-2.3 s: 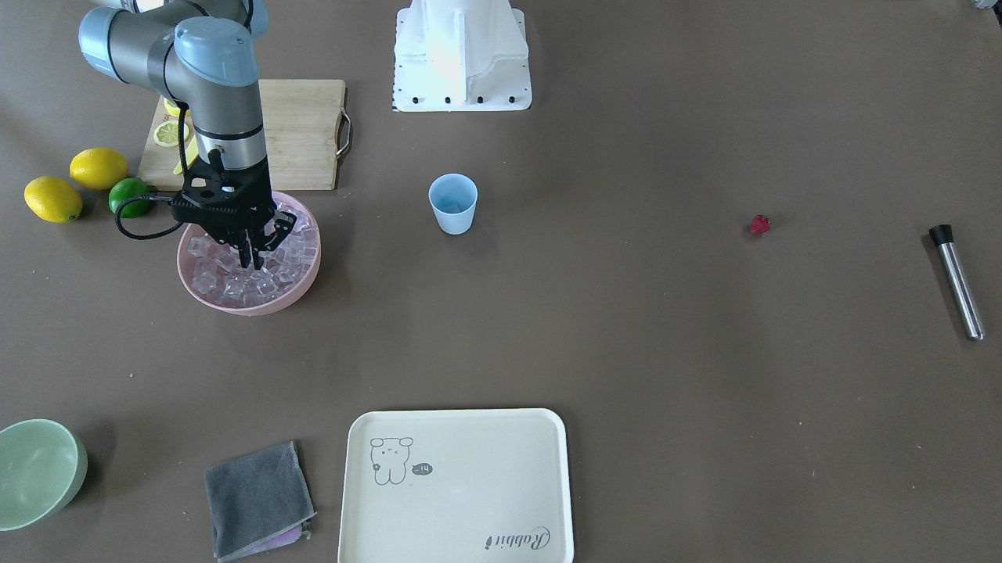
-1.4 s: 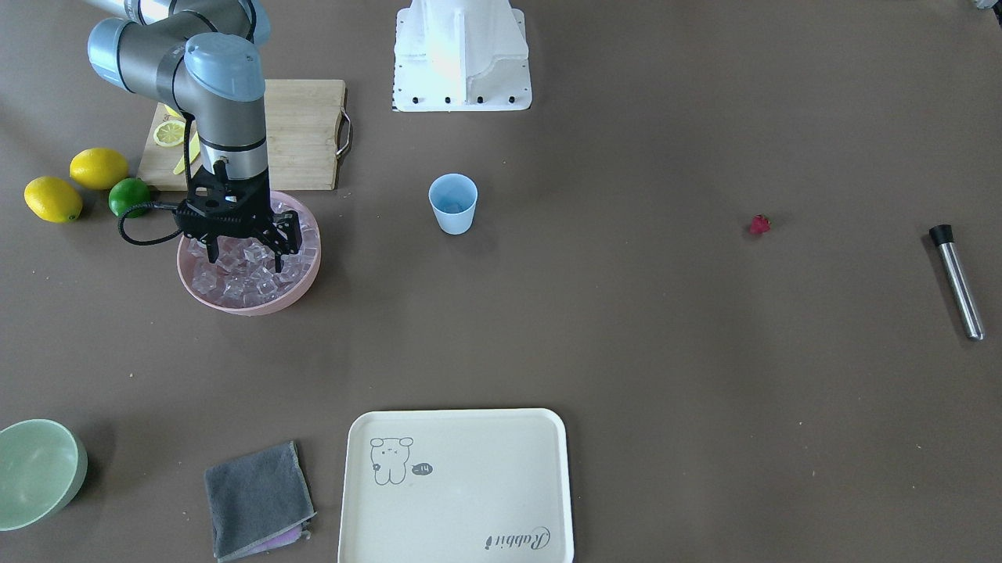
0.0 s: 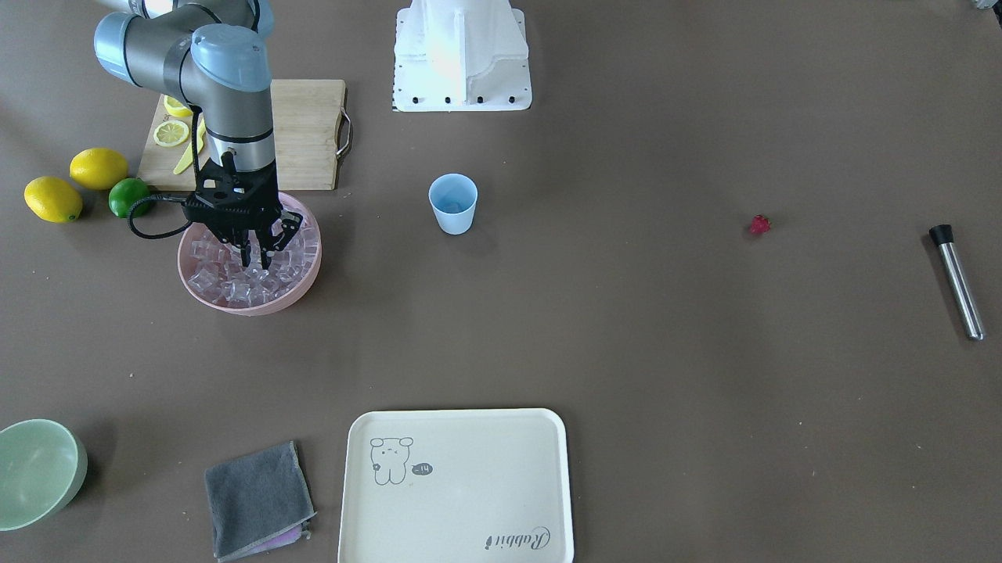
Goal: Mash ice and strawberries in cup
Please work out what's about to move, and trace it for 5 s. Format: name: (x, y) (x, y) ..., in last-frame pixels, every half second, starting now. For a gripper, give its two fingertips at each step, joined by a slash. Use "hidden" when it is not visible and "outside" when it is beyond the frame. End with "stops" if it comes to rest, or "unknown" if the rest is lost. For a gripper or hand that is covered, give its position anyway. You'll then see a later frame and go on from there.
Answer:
clear ice cube: (255, 260) (278, 249) (301, 238) (324, 227) (367, 209) (413, 191) (431, 182) (440, 180) (446, 180) (450, 192) (453, 204)
robot's left gripper: outside outside outside outside outside outside outside outside outside outside outside/(994, 317)
robot's right gripper: (266, 266)/(251, 264) (258, 254)/(242, 252) (274, 252)/(258, 251) (332, 240)/(314, 240) (391, 213)/(375, 215) (429, 201)/(413, 204) (442, 194)/(427, 198) (453, 189)/(439, 193) (458, 190)/(443, 194) (463, 197)/(449, 202) (467, 192)/(450, 198)

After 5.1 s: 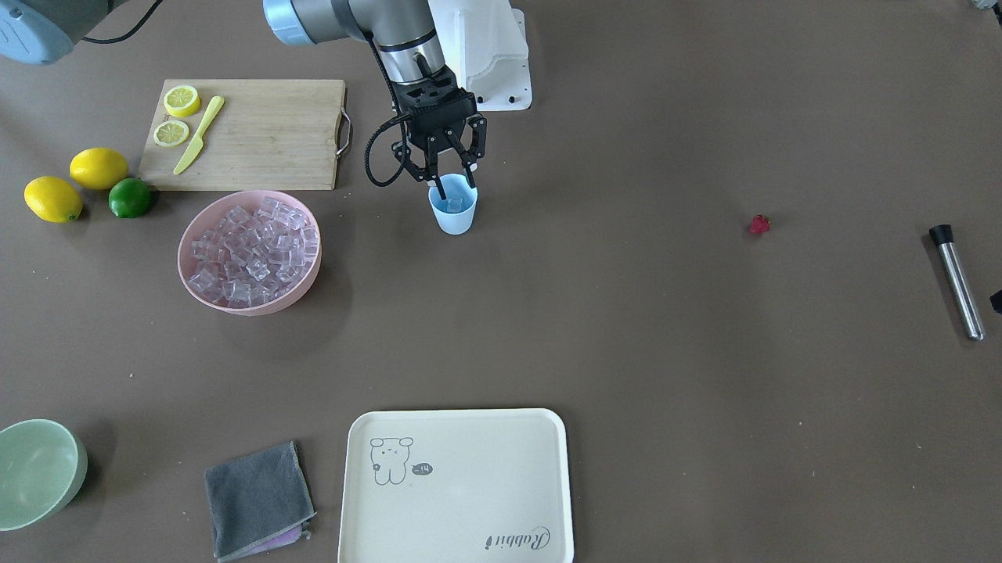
robot's left gripper: outside/(994, 317) outside/(993, 315) outside/(992, 314) outside/(945, 292) (921, 309)/(857, 272) (831, 287)/(780, 249) (774, 260)/(734, 222) (776, 258)/(741, 218) (790, 254)/(756, 214) (784, 248)/(752, 210) (779, 240)/(750, 203)
robot's right gripper: (471, 188)/(448, 197) (478, 175)/(423, 198) (400, 216)/(336, 239) (269, 257)/(197, 276) (159, 277)/(83, 288) (77, 289)/outside (18, 290)/outside outside outside outside outside

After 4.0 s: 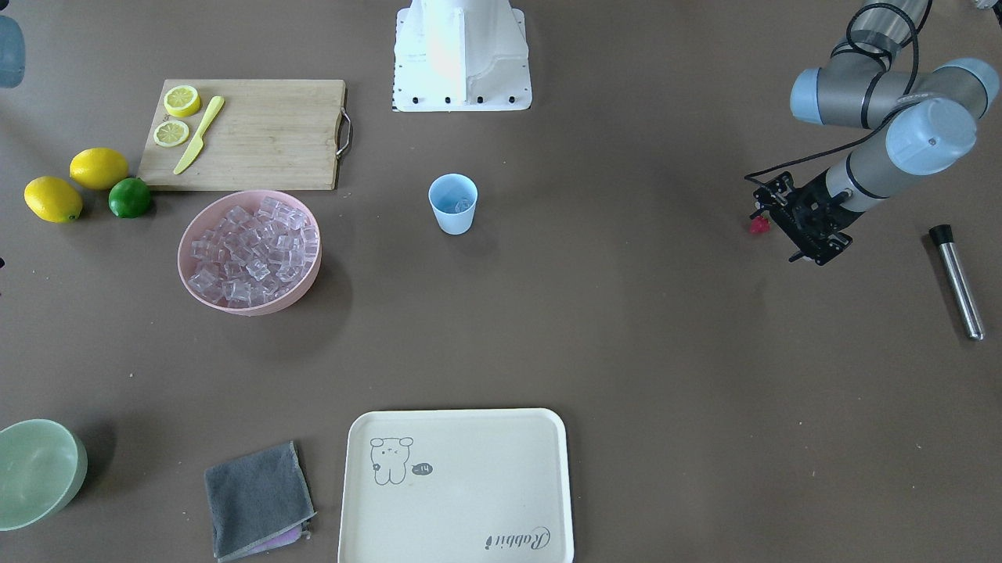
red strawberry: (759, 225) (759, 225) (759, 225) (759, 225) (762, 228) (766, 232) (744, 242) (674, 236) (567, 205) (478, 181) (464, 185)
robot's left gripper: (789, 254)/(755, 214) (785, 249)/(752, 210) (779, 241)/(750, 203) (774, 234)/(753, 206) (765, 231)/(751, 211) (767, 233)/(756, 218) (760, 251)/(748, 234) (684, 256)/(670, 237) (565, 220)/(553, 201) (474, 187)/(462, 168) (460, 188)/(448, 170)
robot's right gripper: outside outside outside outside outside outside outside (28, 301)/outside (38, 298)/outside stops

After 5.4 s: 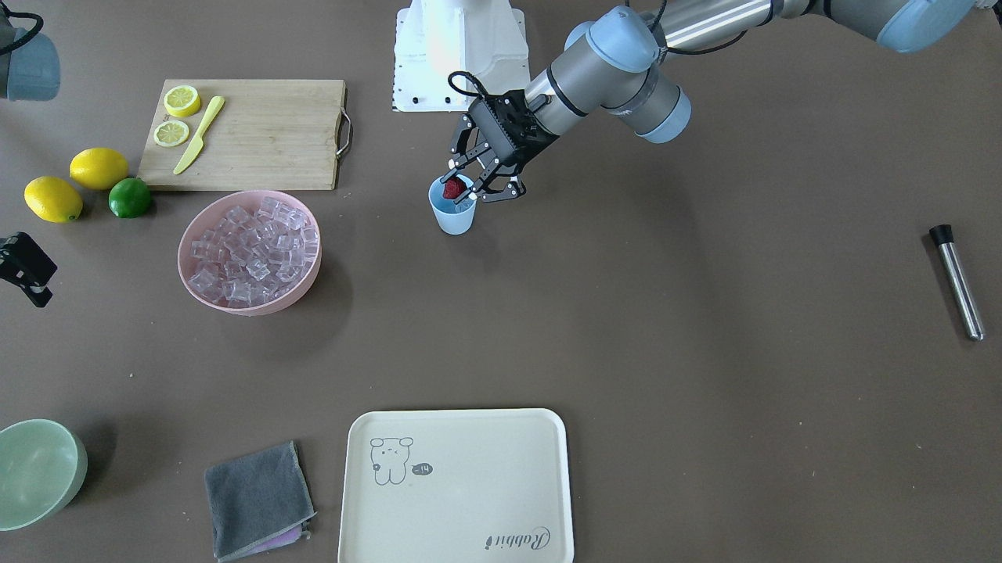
red strawberry: (453, 188) (455, 197) (454, 194) (453, 199) (451, 204) stops
robot's left gripper: (455, 199)/(443, 181) (458, 209)/(446, 192) (456, 204)/(445, 187) (454, 199)/(443, 182) (466, 210)/(439, 168) (499, 236)/(465, 184) (602, 288)/(561, 235) (796, 332)/(742, 292) (997, 331)/(938, 311) outside outside
robot's right gripper: (43, 301)/outside (43, 301)/outside (43, 301)/outside (42, 300)/outside (42, 299)/outside (43, 297)/outside (51, 289)/outside (63, 286)/outside (97, 282)/(22, 285) (79, 284)/outside outside

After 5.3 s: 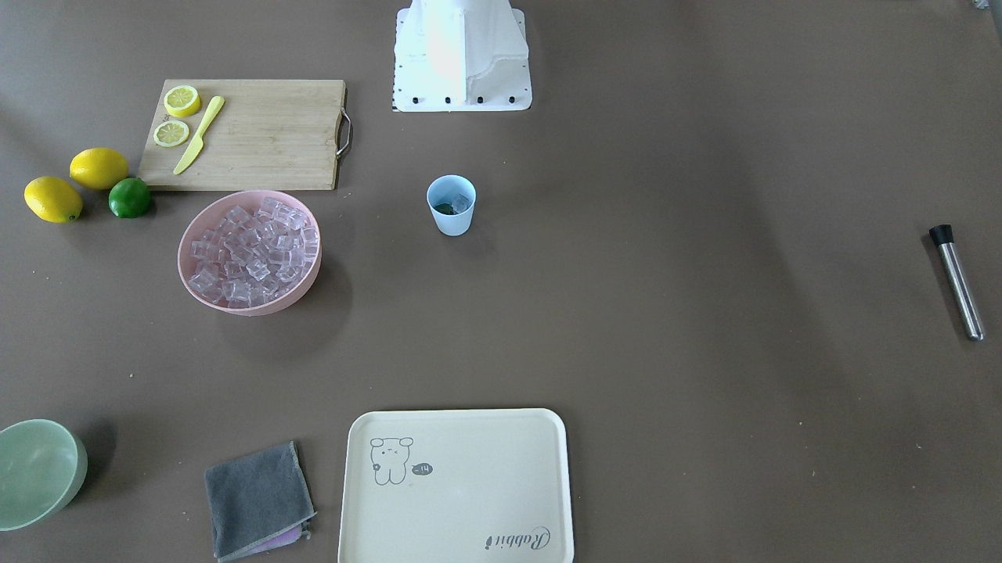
steel muddler with black tip: (957, 283) (957, 283) (957, 283) (957, 283) (957, 283) (957, 283) (958, 283) (965, 289) (980, 302) (915, 298) (825, 288)
robot's left gripper: outside outside/(983, 324) outside/(957, 321) outside/(952, 313) (996, 322)/(953, 318) (987, 323)/(953, 320) (983, 322)/(954, 319) (979, 324)/(962, 322) outside/(986, 344) (990, 365)/(970, 356) (863, 342)/(846, 327)

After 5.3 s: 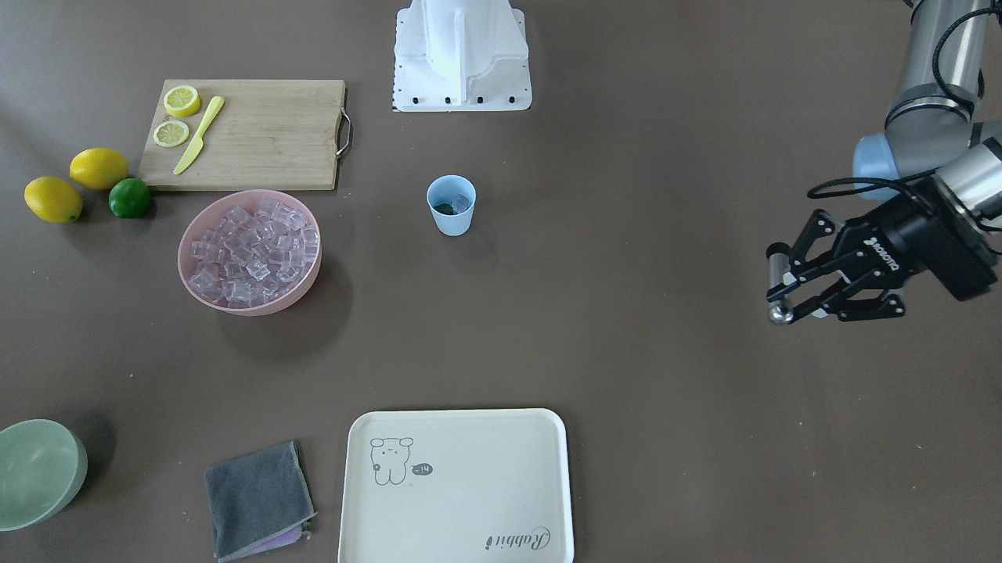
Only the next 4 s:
steel muddler with black tip: (778, 283) (635, 237) (520, 197) (478, 171) (463, 155) (465, 158) (466, 162) (461, 164) (453, 167)
robot's left gripper: (770, 318)/(755, 301) (627, 254)/(617, 234) (502, 202)/(494, 181) (479, 188)/(472, 166) (459, 166)/(453, 142) (468, 179)/(463, 158) (469, 170)/(464, 148) (455, 156)/(451, 134) (447, 162)/(442, 141)

